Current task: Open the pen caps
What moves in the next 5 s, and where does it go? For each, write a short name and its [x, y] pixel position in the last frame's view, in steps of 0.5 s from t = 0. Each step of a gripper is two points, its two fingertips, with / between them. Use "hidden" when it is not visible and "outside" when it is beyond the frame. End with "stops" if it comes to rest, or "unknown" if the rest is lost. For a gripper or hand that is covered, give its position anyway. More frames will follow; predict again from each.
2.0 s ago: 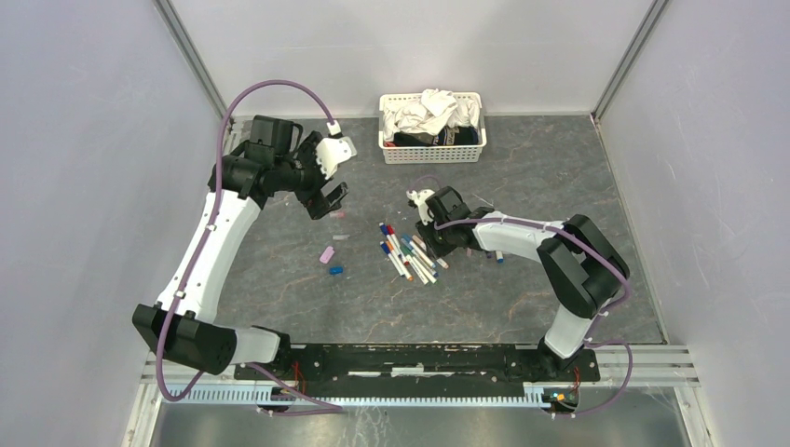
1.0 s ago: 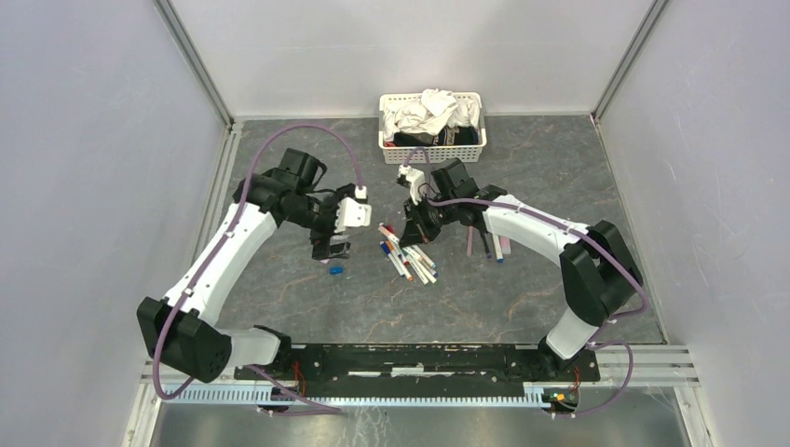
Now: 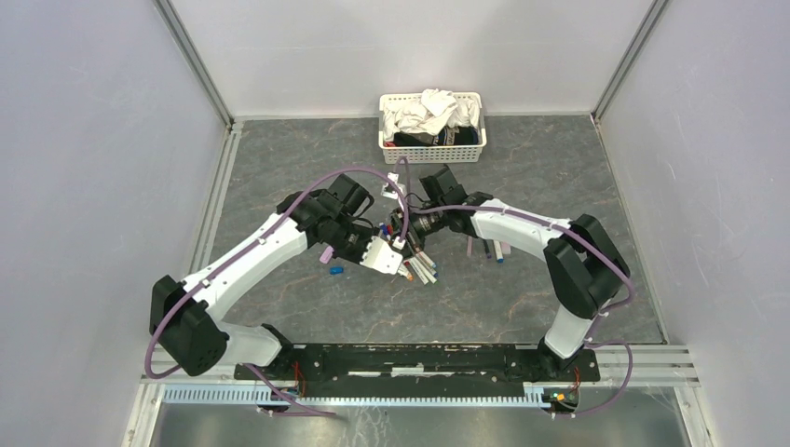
white marker with peach ends: [404, 248] [405, 246] [434, 253] [467, 238] [462, 233] [459, 240] stops
white marker with light blue ends: [420, 251] [420, 251] [420, 251] [420, 251] [420, 251] [420, 251] [420, 251] [420, 251] [423, 251] [424, 251] [383, 258]
light blue pen cap: hidden hidden [407, 238] [407, 238] [407, 238] [407, 238] [407, 238] [408, 238] [410, 237] [411, 237] [368, 247]
robot's left gripper: [368, 254]/[368, 255] [361, 247]/[361, 248] [338, 223]/[338, 224] [340, 239]/[340, 241] [340, 237]/[343, 249] [342, 203]/[351, 232] [323, 164]/[342, 195] [325, 171]/[343, 202] [328, 181]/[345, 212] [341, 207]/[349, 240] [354, 227]/[348, 263]
robot's right gripper: [382, 265]/[384, 262] [382, 264]/[382, 264] [426, 254]/[426, 254] [468, 225]/[468, 225] [460, 228]/[460, 228] [455, 237]/[460, 236] [433, 232]/[441, 229] [417, 248]/[421, 245] [421, 250]/[425, 247] [426, 244]/[426, 244] [383, 261]/[383, 261]

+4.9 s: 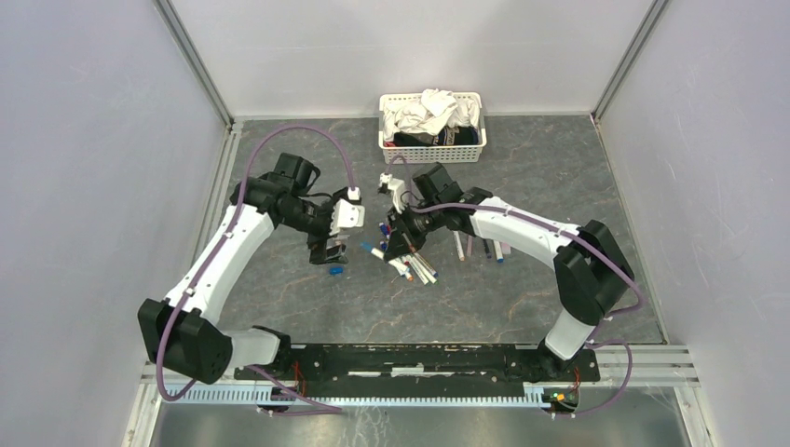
white marker with light blue ends: [384, 257] [377, 265] [375, 266] [385, 264] [422, 255] [458, 236] [465, 238] hidden hidden hidden hidden
light blue pen cap: [368, 247] hidden hidden hidden hidden hidden hidden hidden [325, 238] stops
robot's left gripper: [353, 225]/[348, 261] [360, 247]/[353, 272] [354, 260]/[353, 262] [353, 259]/[352, 261] [324, 229]/[324, 230] [328, 232]/[328, 234] [332, 228]/[337, 244] [330, 168]/[344, 198] [319, 155]/[340, 185] [326, 186]/[343, 213] [326, 189]/[343, 216]
robot's right gripper: [386, 257]/[386, 257] [372, 266]/[372, 266] [370, 264]/[370, 264] [363, 269]/[363, 269] [409, 269]/[409, 269] [453, 233]/[453, 233] [460, 232]/[462, 232] [459, 231]/[466, 230] [439, 230]/[447, 227] [423, 255]/[427, 252] [421, 257]/[427, 252]

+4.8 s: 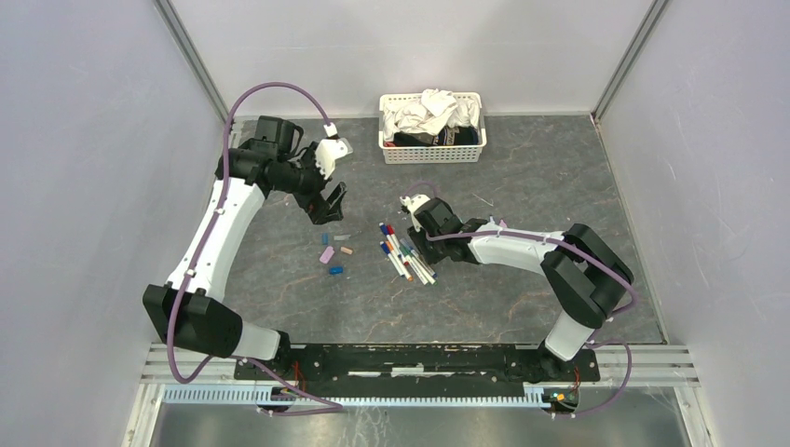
white marker with grey-blue cap: [422, 258] [422, 258] [423, 258] [420, 247] [392, 265] [389, 273] [392, 269] [395, 254] [397, 245] [399, 239] [419, 258]
robot's left gripper: [326, 189]/[343, 216] [326, 189]/[343, 217] [326, 190]/[342, 217] [337, 215]/[345, 245] [368, 236]/[364, 268] [366, 250]/[362, 268] [362, 263]/[362, 264] [363, 253]/[362, 254] [369, 237]/[369, 238] [373, 226]/[373, 227] [378, 224]/[378, 225]
robot's right gripper: [421, 256]/[428, 252] [418, 258]/[424, 254] [423, 261]/[428, 257] [423, 250]/[423, 250] [391, 264]/[391, 264] [386, 272]/[386, 272] [378, 273]/[380, 269] [378, 269]/[378, 268] [386, 252]/[386, 251] [392, 242]/[393, 241] [402, 241]/[403, 240]

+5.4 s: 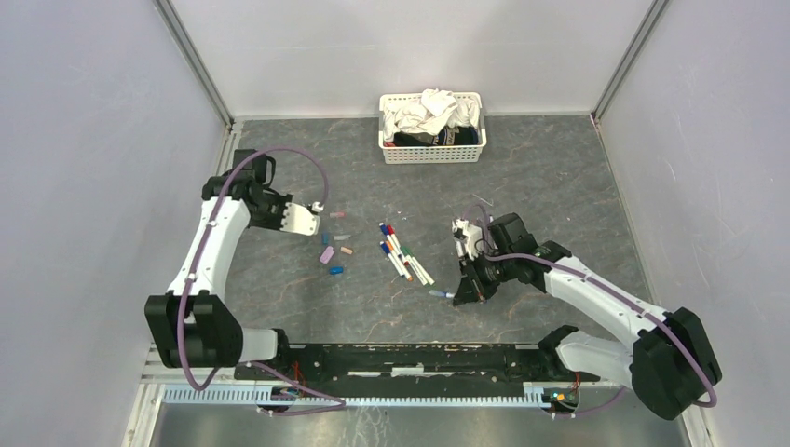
white marker with grey-blue cap: [451, 295] [410, 270] [377, 263] hidden [372, 267] [370, 267] [372, 270] [372, 272] [370, 272] stops
robot's left gripper: [270, 216]/[270, 216] [347, 215]/[342, 253] [360, 248]/[354, 279] [355, 258]/[354, 261] [352, 263]/[351, 264] [348, 263]/[348, 263] [349, 250]/[340, 277] [353, 253]/[344, 276] [350, 261]/[349, 264] stops
robot's right gripper: [454, 301]/[455, 301] [404, 269]/[405, 268] [372, 264]/[373, 262] [363, 264]/[364, 263] [354, 276]/[357, 273] [350, 281]/[351, 281] [360, 288]/[360, 288] [353, 285]/[354, 284] [350, 283]/[351, 280] stops

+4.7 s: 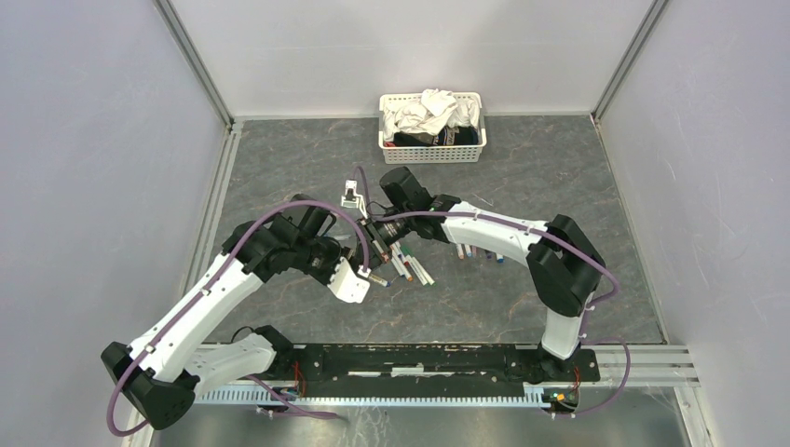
white marker with grey-blue cap: [367, 275] [364, 273] [358, 272] [363, 273] [411, 322] hidden hidden hidden [367, 264] [371, 269] [375, 275]
robot's left gripper: [349, 261]/[347, 266] [349, 262]/[347, 265] [343, 262]/[342, 264] [342, 257]/[341, 259] [329, 249]/[329, 249] [359, 245]/[346, 279] [358, 258]/[352, 274] [353, 251]/[352, 255] [349, 256]/[348, 260] [355, 258]/[351, 268] [361, 259]/[357, 272]
robot's right gripper: [351, 279]/[352, 279] [348, 278]/[348, 278] [342, 276]/[342, 276] [353, 279]/[353, 279] [412, 328]/[412, 328] [374, 283]/[374, 283] [359, 265]/[359, 265] [360, 259]/[360, 259] [348, 267]/[351, 266] [350, 276]/[350, 276] [356, 280]/[356, 280]

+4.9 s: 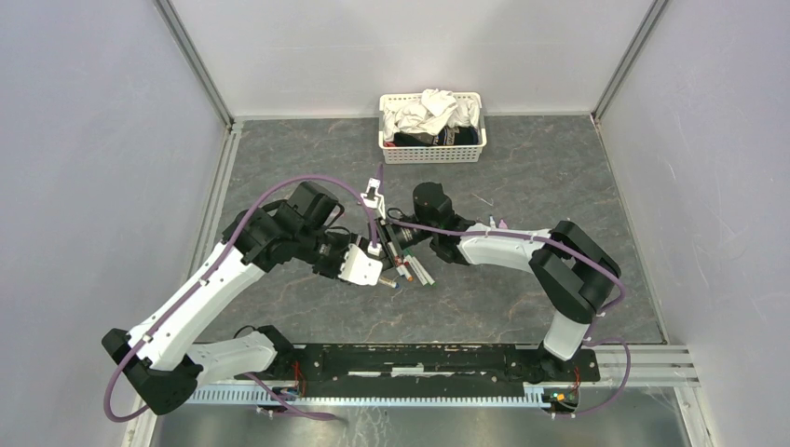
white marker with grey-blue cap: [375, 275] [372, 274] [361, 272] [358, 269] [359, 267] [372, 262] [370, 252] [392, 274] [391, 269] [392, 271] [386, 268]
robot's left gripper: [362, 257]/[357, 273] [356, 267]/[355, 270] [344, 267]/[343, 270] [341, 264]/[340, 267] [338, 261]/[337, 264] [347, 229]/[345, 231] [360, 237]/[358, 239] [376, 257]/[374, 259] [377, 252]/[372, 260] [377, 256]/[375, 259] [372, 255]/[369, 258]
robot's right gripper: [356, 281]/[356, 281] [353, 279]/[353, 279] [343, 280]/[341, 281] [337, 277]/[337, 277] [334, 274]/[334, 274] [397, 277]/[398, 276] [406, 287]/[412, 282] [372, 268]/[376, 262] [370, 277]/[370, 276] [370, 280]/[371, 279] [364, 277]/[365, 275]

